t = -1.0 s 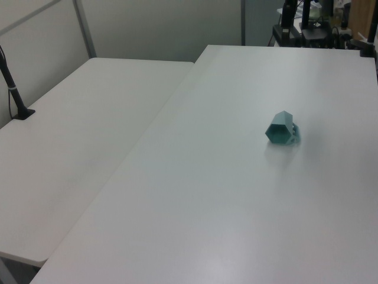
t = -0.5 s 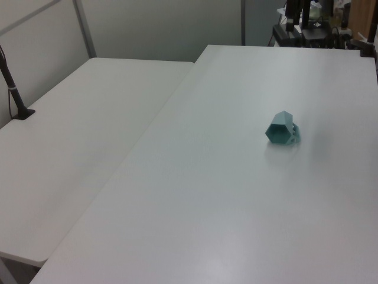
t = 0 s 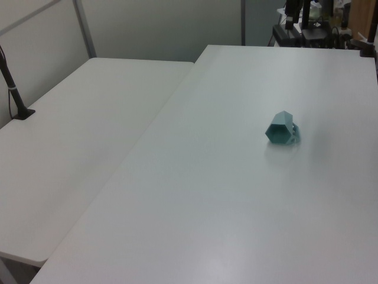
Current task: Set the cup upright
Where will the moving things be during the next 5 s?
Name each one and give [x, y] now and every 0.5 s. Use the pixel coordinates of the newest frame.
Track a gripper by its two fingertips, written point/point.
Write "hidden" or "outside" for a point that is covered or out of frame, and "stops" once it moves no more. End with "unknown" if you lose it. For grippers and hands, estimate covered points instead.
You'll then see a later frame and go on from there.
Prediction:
teal hexagonal cup: [282, 128] [282, 128] [282, 128] [282, 128] [282, 128] [282, 128] [282, 128] [282, 128] [282, 128] [282, 128] [278, 122]
gripper: [295, 22]/[289, 28] [294, 24]/[288, 30] [282, 43]/[276, 62] [271, 60]/[268, 85] [269, 84]/[267, 112] [274, 97]/[270, 124] [281, 105]/[278, 131] [281, 107]/[279, 130] [282, 115]/[282, 121] [281, 115]/[281, 118] [278, 115]/[277, 118]

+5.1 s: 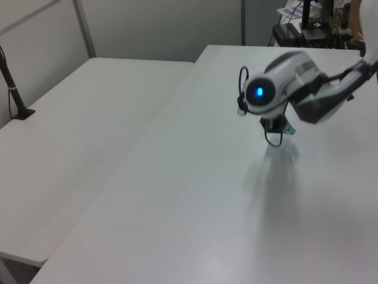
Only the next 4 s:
teal hexagonal cup: [276, 120] [263, 115] [259, 108] [256, 105] [259, 114] [260, 123] stops
gripper: [278, 110]/[277, 113] [267, 104]/[265, 107] [263, 104]/[261, 106] [262, 103]/[260, 104] [265, 114]/[263, 114] [267, 121]/[265, 122] [269, 120]/[261, 123] [271, 96]/[254, 103] [275, 47]/[264, 54]

